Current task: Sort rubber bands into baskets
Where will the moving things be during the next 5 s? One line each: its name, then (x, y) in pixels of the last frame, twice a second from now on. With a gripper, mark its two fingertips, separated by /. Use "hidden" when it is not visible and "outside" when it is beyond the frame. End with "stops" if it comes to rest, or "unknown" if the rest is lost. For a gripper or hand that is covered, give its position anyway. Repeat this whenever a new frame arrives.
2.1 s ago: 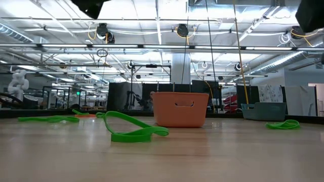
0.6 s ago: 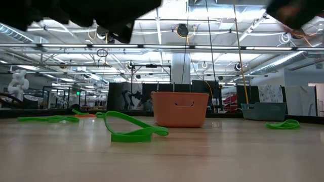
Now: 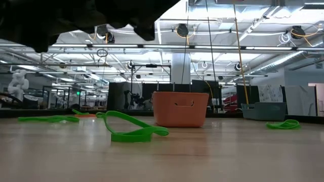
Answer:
orange rubber band: hidden hidden (221, 1) (204, 14) (181, 30) hidden hidden hidden hidden hidden hidden
robot's left gripper: outside outside outside outside (159, 32)/(159, 32) outside outside outside outside (76, 84)/(74, 86) (92, 102)/(93, 103)
robot's right gripper: outside outside outside outside (246, 24)/(236, 33) (241, 13)/(231, 23) (252, 6)/(238, 18) (251, 5)/(238, 17) (251, 6)/(238, 17) (222, 20)/(213, 23) (205, 48)/(201, 47)

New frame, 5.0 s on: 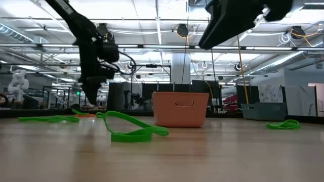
orange rubber band: (85, 116) (85, 116) (85, 115) (90, 100) (78, 78) hidden hidden hidden hidden hidden hidden
robot's left gripper: (92, 102)/(93, 103) (93, 114)/(94, 115) (89, 118)/(89, 118) (102, 94)/(102, 94) (80, 70)/(80, 70) (24, 50)/(24, 50) outside outside outside (97, 50)/(94, 48) (170, 61)/(172, 59)
robot's right gripper: (205, 48)/(201, 47) (193, 65)/(190, 64) (200, 77)/(197, 76) (200, 77)/(197, 76) (206, 75)/(202, 74) (208, 74)/(204, 74) (207, 74)/(204, 74) (207, 74)/(203, 74) (207, 74)/(203, 74) (213, 77)/(209, 77) (239, 86)/(236, 83)

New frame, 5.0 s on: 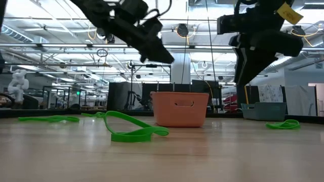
robot's left gripper: (170, 61)/(172, 59) (185, 85)/(187, 84) (183, 110)/(186, 110) (170, 117)/(172, 118) (170, 117)/(171, 117) (147, 73)/(147, 73) (63, 23)/(63, 23) outside outside outside outside
robot's right gripper: (239, 86)/(236, 83) (239, 89)/(236, 86) (262, 112)/(258, 106) (255, 112)/(251, 107) (251, 112)/(246, 107) (252, 112)/(248, 107) (244, 102)/(240, 99) (227, 72)/(222, 73) (234, 71)/(228, 72) (237, 70)/(232, 72) (244, 63)/(237, 67)

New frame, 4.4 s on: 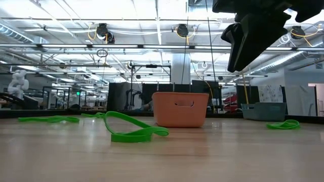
green rubber band: (136, 124) (136, 124) (136, 124) (136, 124) (136, 124) (135, 123) (136, 125) (131, 122) (140, 93) (164, 45) (178, 32)
robot's left gripper: outside outside (40, 32)/(29, 23) (134, 112)/(137, 110) (132, 120)/(134, 120) (141, 115)/(141, 114) (123, 124)/(121, 124) (120, 125)/(119, 125) (139, 80)/(139, 80) (164, 45)/(164, 45) (183, 20)/(183, 19)
robot's right gripper: (237, 70)/(231, 72) (244, 65)/(237, 68) (242, 61)/(234, 64) (246, 60)/(238, 63) (248, 59)/(240, 63) (248, 58)/(240, 62) (248, 58)/(239, 62) (248, 58)/(239, 62) (226, 36)/(217, 42) outside (182, 16)/(181, 23)

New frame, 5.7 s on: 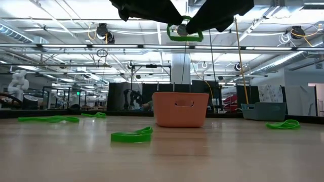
green rubber band: (185, 29) (194, 48) (223, 67) (242, 84) (253, 95) (255, 96) hidden hidden hidden hidden hidden
robot's left gripper: (181, 20)/(181, 20) (165, 43)/(169, 41) (118, 67)/(119, 72) (128, 40)/(128, 38) (127, 22)/(125, 18) (126, 16)/(124, 10) stops
robot's right gripper: (189, 30)/(188, 32) (193, 50)/(193, 50) (220, 68)/(220, 68) (243, 80)/(243, 80) (255, 92)/(255, 92) (257, 91)/(258, 91) (258, 92)/(261, 90) (246, 81)/(250, 82) (249, 69)/(250, 72) (270, 106)/(265, 107) (279, 123)/(271, 122)

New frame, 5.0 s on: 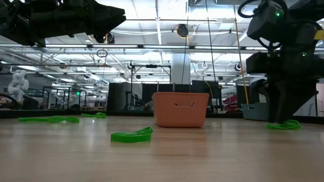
green rubber band: (283, 124) (283, 124) (276, 111) (269, 98) (264, 90) hidden hidden hidden hidden hidden hidden
robot's left gripper: (126, 16)/(124, 11) (126, 16)/(124, 11) (132, 34)/(131, 29) (121, 70)/(120, 67) (115, 78)/(113, 76) (113, 80)/(112, 77) (113, 80)/(112, 77) (113, 80)/(112, 77) stops
robot's right gripper: (279, 123)/(271, 122) (282, 129)/(277, 128) (258, 108)/(258, 108) (255, 79)/(255, 79) (260, 90)/(260, 90) (264, 95)/(265, 95) (264, 97)/(266, 95) (236, 89)/(239, 89) (188, 91)/(189, 93) (172, 106)/(173, 106) (174, 119)/(175, 118)

